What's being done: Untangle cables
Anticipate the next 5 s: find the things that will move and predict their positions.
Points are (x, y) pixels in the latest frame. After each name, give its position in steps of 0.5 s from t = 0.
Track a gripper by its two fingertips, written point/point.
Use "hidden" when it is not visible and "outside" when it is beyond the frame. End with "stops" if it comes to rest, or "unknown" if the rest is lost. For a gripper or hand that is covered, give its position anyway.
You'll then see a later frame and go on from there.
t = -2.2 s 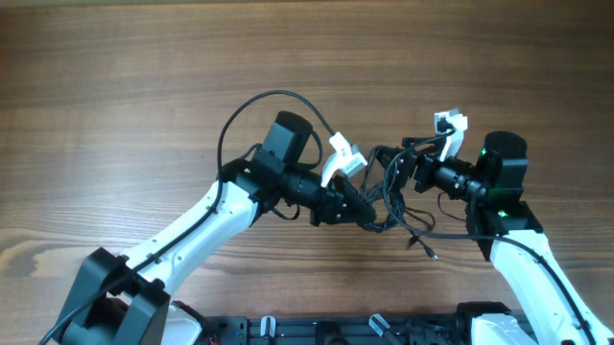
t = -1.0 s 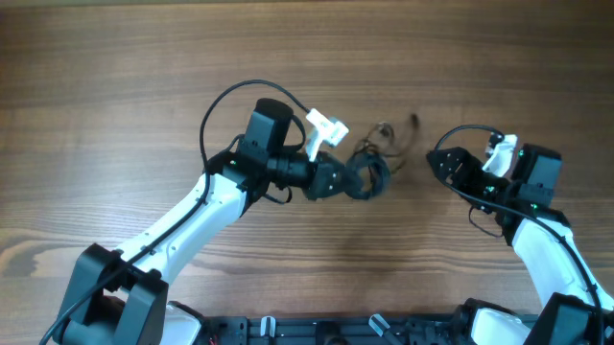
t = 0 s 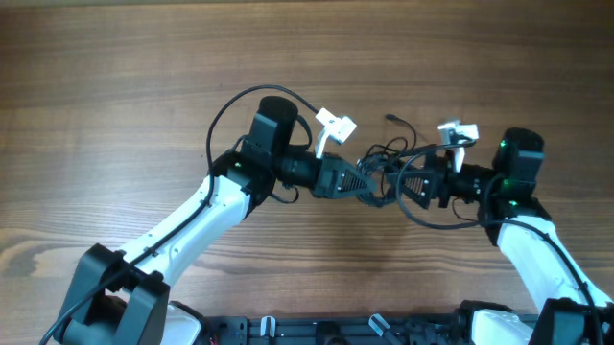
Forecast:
tangled black cable bundle: (384, 172) (388, 177) (396, 159) (397, 159) (393, 165) (385, 178) (375, 195) (365, 213) (366, 208) (366, 192) (365, 183)
robot's left gripper: (374, 187)/(374, 188) (373, 191)/(377, 195) (355, 172)/(372, 168) (373, 171)/(386, 160) (369, 164)/(378, 155) (358, 161)/(359, 161) (323, 164)/(323, 164) (351, 193)/(352, 194) (353, 184)/(354, 185) (338, 173)/(348, 176) (342, 173)/(362, 171)
robot's right gripper: (389, 177)/(391, 158) (381, 169)/(381, 168) (395, 146)/(395, 146) (399, 149)/(399, 151) (395, 151)/(395, 153) (379, 150)/(385, 162) (368, 162)/(379, 153) (366, 181)/(372, 163) (360, 186)/(362, 182) (370, 168)/(371, 168) (374, 159)/(374, 160)

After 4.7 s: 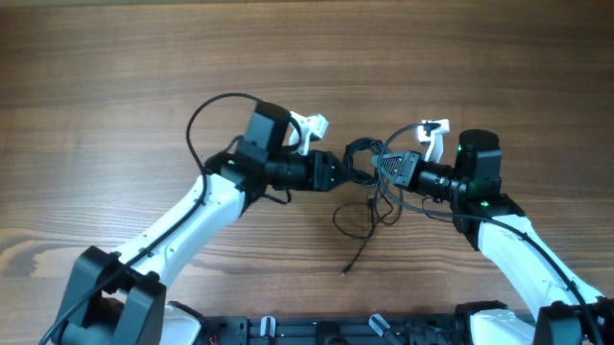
tangled black cable bundle: (366, 183) (364, 182) (359, 176) (351, 165) (343, 162) (332, 155) (335, 156) (319, 154) (325, 160) (343, 159) (354, 163)
robot's left gripper: (339, 176)/(354, 176) (343, 167)/(358, 164) (342, 160)/(343, 160) (331, 137)/(332, 137) (331, 139)/(331, 139) (316, 129)/(316, 129) (326, 136)/(326, 136) (304, 128)/(304, 128) (295, 137)/(296, 137) (331, 137)/(332, 137) (347, 147)/(347, 147)
robot's right gripper: (375, 159)/(375, 159) (372, 161)/(372, 161) (362, 158)/(375, 166) (357, 172)/(374, 160) (362, 158)/(385, 150) (359, 173)/(370, 161) (335, 186)/(346, 168) (345, 191)/(348, 188) (380, 156)/(380, 156) (381, 156)/(381, 155) (373, 165)/(374, 165)

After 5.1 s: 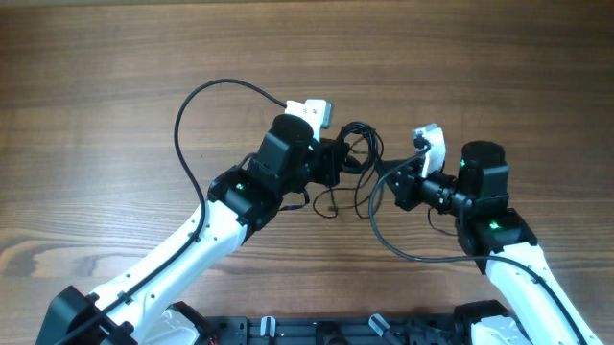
tangled black cable bundle: (356, 164) (359, 165) (356, 170) (348, 160) (356, 158) (356, 157) (365, 162) (371, 171) (368, 167) stops
robot's left gripper: (346, 147)/(347, 147) (349, 149)/(350, 149) (351, 155)/(351, 155) (327, 142)/(327, 142) (341, 145)/(341, 145) (342, 141)/(342, 141) (354, 151)/(354, 151) (357, 159)/(357, 159) (352, 156)/(352, 156) (354, 147)/(354, 147) (359, 145)/(359, 145)
robot's right gripper: (378, 165)/(378, 165) (372, 166)/(372, 166) (366, 165)/(379, 159) (403, 154)/(428, 153) (388, 157)/(397, 143) (363, 147)/(368, 130) (369, 109)/(381, 108) (460, 85)/(473, 95) (464, 103)/(477, 100) (394, 134)/(406, 128) (388, 126)/(402, 128)

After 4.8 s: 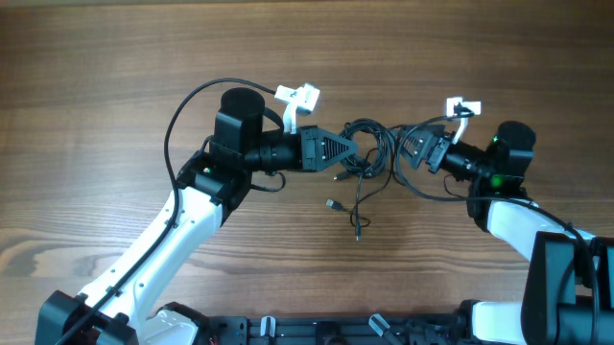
tangled black cable bundle: (366, 161) (373, 167) (371, 166) (366, 168) (372, 181) (377, 188) (375, 196) (376, 200) (377, 180) (381, 172) (381, 172)
robot's left gripper: (354, 147)/(354, 147) (366, 157)/(366, 157) (352, 160)/(353, 160) (340, 151)/(340, 151) (349, 174)/(349, 174) (355, 183)/(355, 183) (361, 191)/(362, 191) (356, 184)/(359, 189) (330, 165)/(366, 178) (344, 170)/(371, 145) (365, 179)/(379, 151)
robot's right gripper: (390, 133)/(402, 128) (390, 116)/(408, 124) (456, 115)/(471, 131) (428, 139)/(435, 125) (401, 146)/(402, 135) (393, 166)/(391, 141) (371, 175)/(368, 159) (370, 170)/(369, 169) (382, 137)/(383, 136) (385, 131)/(386, 131) (385, 131)/(386, 131)

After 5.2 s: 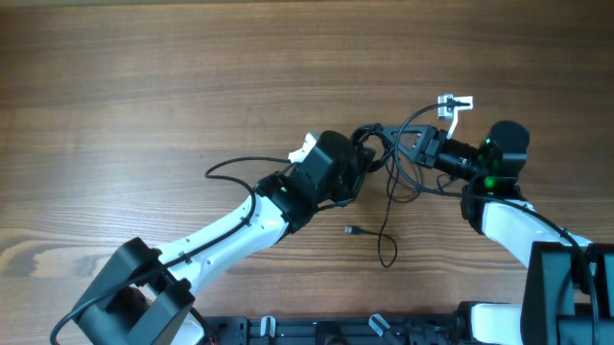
tangled black cable bundle: (381, 172) (378, 173) (357, 172) (357, 175) (358, 178) (350, 170) (340, 161) (341, 164) (341, 171) (339, 176) (336, 175)
robot's left gripper: (366, 169)/(373, 154) (359, 157)/(359, 156) (330, 144)/(330, 144) (333, 149)/(333, 149) (345, 163)/(345, 163) (336, 154)/(337, 154) (325, 147)/(325, 147) (329, 150)/(330, 150) (329, 150)/(329, 150) (324, 147)/(324, 146) (312, 138)/(312, 138)
robot's right gripper: (385, 131)/(386, 131) (384, 131)/(386, 132) (442, 117)/(457, 116) (439, 172)/(464, 184) (411, 183)/(414, 181) (377, 183)/(387, 172) (356, 189)/(368, 156) (338, 186)/(351, 160) (344, 185)/(345, 183) (347, 189)/(347, 188) (351, 184)/(351, 184)

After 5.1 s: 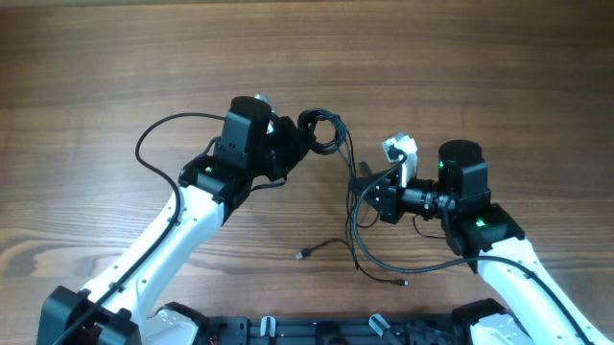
tangled black cable bundle: (336, 174) (335, 174) (344, 176) (351, 178) (354, 184) (344, 173) (345, 175) (352, 183) (357, 190) (360, 197) (364, 203)
robot's left gripper: (312, 138)/(312, 138) (311, 137)/(311, 137) (333, 136)/(334, 136) (340, 140)/(340, 140) (363, 157)/(363, 157) (333, 135)/(333, 135) (347, 152)/(347, 152) (353, 163)/(353, 163) (359, 175)/(360, 175) (363, 187)/(363, 187) (361, 192)/(361, 192)
robot's right gripper: (351, 184)/(351, 184) (351, 184)/(351, 184) (342, 171)/(342, 170) (356, 157)/(356, 157) (368, 145)/(370, 146) (361, 160)/(388, 166) (391, 154)/(431, 155) (385, 154)/(427, 145) (371, 132)/(410, 118) (387, 116)/(421, 114) (427, 143)/(431, 138)

